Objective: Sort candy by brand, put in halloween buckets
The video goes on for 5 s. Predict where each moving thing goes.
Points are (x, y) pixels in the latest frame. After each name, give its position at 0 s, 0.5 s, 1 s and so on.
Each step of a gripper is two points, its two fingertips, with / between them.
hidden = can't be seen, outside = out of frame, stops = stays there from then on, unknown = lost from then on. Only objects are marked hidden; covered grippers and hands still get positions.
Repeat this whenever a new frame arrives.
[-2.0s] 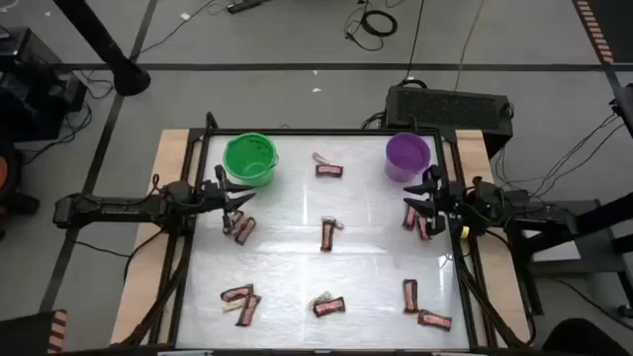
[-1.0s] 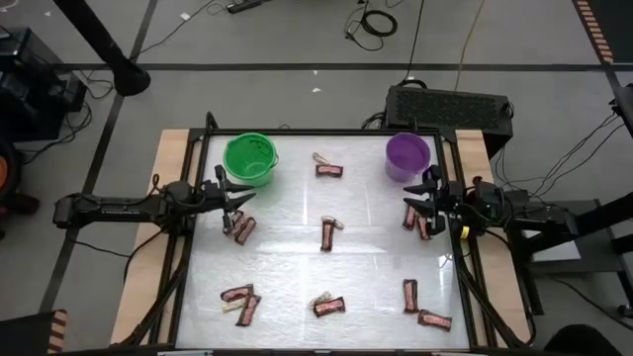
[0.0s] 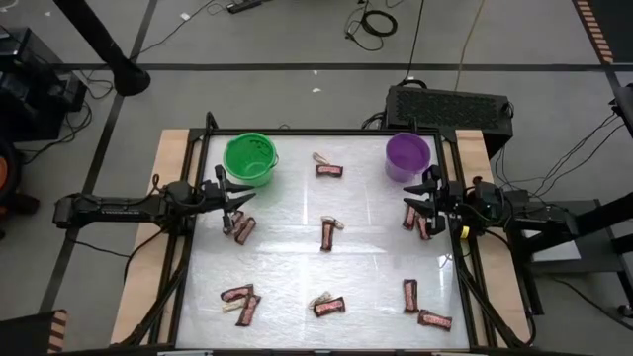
robot's left gripper: (255, 188)/(256, 194) (255, 188)/(256, 194) (255, 188)/(256, 194) (255, 188)/(256, 194) (255, 188)/(256, 194) (255, 189)/(256, 194) (258, 184)/(259, 190) (272, 189)/(273, 196) (297, 203)/(298, 210) stops
robot's right gripper: (403, 198)/(403, 190) (403, 199)/(403, 190) (403, 199)/(403, 190) (403, 199)/(403, 190) (403, 198)/(403, 189) (406, 196)/(406, 187) (405, 181)/(406, 173) (410, 196)/(415, 191) (420, 211)/(426, 206) (423, 215)/(429, 211) (420, 218)/(427, 213)

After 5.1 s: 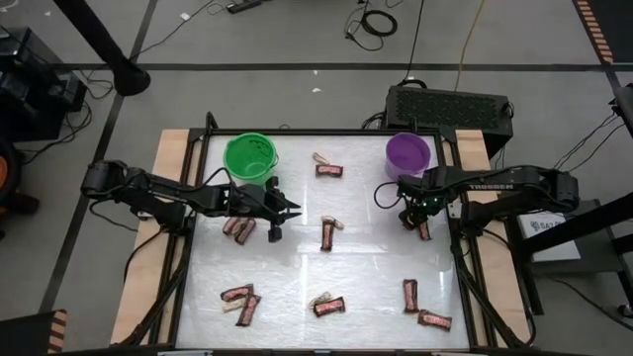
robot's right gripper: (420, 218)/(426, 214) (423, 221)/(427, 218) (418, 218)/(419, 218) (409, 210)/(413, 206) (409, 204)/(417, 199) (408, 207)/(413, 204) (397, 202)/(400, 199) (394, 222)/(397, 219) (422, 235)/(427, 232) (426, 252)/(434, 241) (422, 253)/(428, 241)

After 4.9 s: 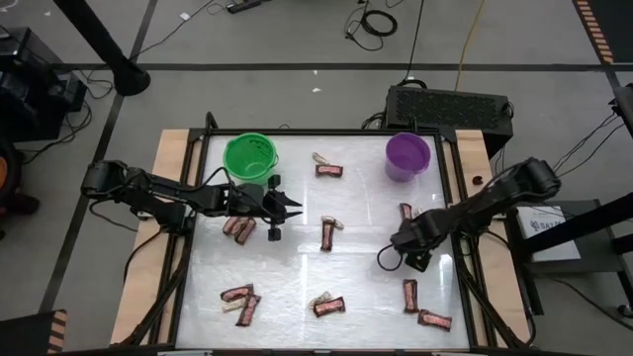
robot's left gripper: (302, 205)/(303, 212) (303, 205)/(303, 211) (304, 204)/(304, 211) (292, 193)/(293, 199) (275, 176)/(277, 182) (272, 173)/(275, 179) (274, 178)/(277, 183) (275, 177)/(277, 183) (277, 180)/(279, 186) stops
robot's right gripper: (423, 253)/(430, 240) (424, 250)/(427, 246) (424, 245)/(424, 245) (392, 228)/(392, 228) (395, 173)/(395, 173) (406, 158)/(406, 158) (408, 162)/(411, 159) (409, 180)/(413, 176) (392, 201)/(396, 197) (354, 244)/(353, 237) (345, 306)/(342, 299)

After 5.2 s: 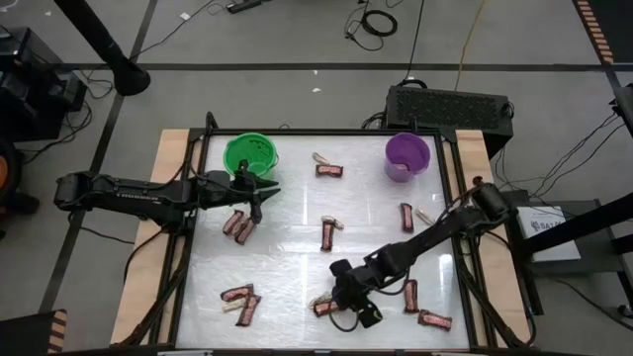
brown candy bar: (327, 235) (327, 235) (327, 235) (334, 227) (350, 205) (365, 183) (375, 170) hidden hidden hidden (404, 165)
robot's right gripper: (342, 309)/(339, 303) (326, 260)/(324, 254) (328, 248)/(327, 242) (330, 250)/(329, 244) (330, 246)/(330, 246) (353, 211)/(353, 211) (392, 160)/(392, 160) (406, 153)/(406, 153) (404, 157)/(407, 153) (381, 212)/(384, 207) (392, 271)/(395, 266)

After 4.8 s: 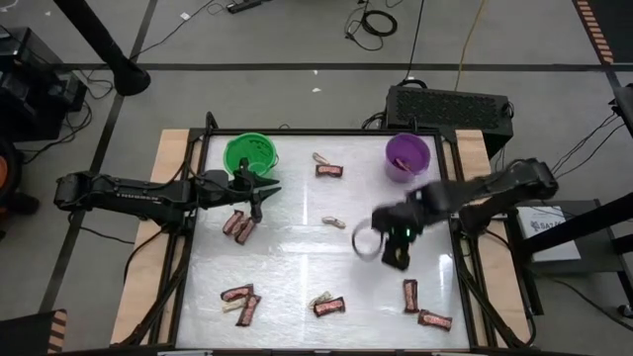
brown candy bar: (410, 296) (410, 296) (410, 296) (410, 296) (410, 296) (410, 296) (410, 296) (407, 282) (405, 236) (403, 190) (402, 154)
robot's right gripper: (388, 254)/(390, 248) (403, 276)/(407, 271) (411, 282)/(414, 277) (410, 284)/(419, 275) (403, 295)/(417, 286) (406, 299)/(420, 290) (405, 296)/(417, 289) (399, 288)/(403, 284) (364, 243)/(366, 240) (386, 162)/(389, 158) (405, 144)/(409, 140)

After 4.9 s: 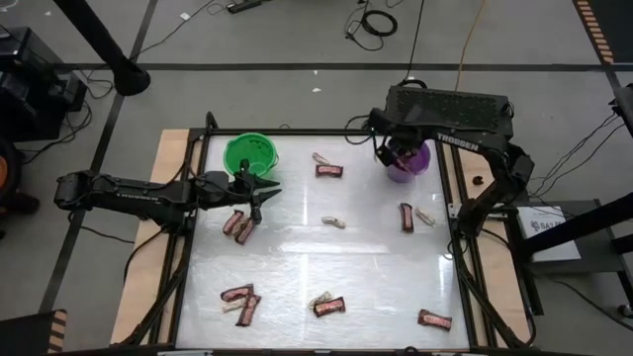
brown candy bar: (245, 230) (245, 230) (245, 230) (245, 230) (245, 230) (246, 230) (245, 229) (246, 230) (256, 225) (324, 175) (400, 144)
robot's left gripper: (280, 184)/(281, 190) (271, 178)/(273, 185) (261, 176)/(263, 182) (256, 175)/(259, 180) (251, 171)/(254, 176) (247, 175)/(251, 179) (249, 177)/(253, 182) (254, 176)/(258, 181) (248, 176)/(252, 182) (251, 191)/(254, 197) (262, 196)/(265, 202)
robot's right gripper: (404, 144)/(408, 141) (406, 147)/(414, 140) (385, 162)/(395, 154) (314, 192)/(318, 179) (271, 220)/(271, 206) (248, 228)/(247, 215) (251, 226)/(250, 216) (251, 224)/(251, 223) (265, 216)/(265, 216) (335, 170)/(335, 170) (411, 143)/(411, 143)

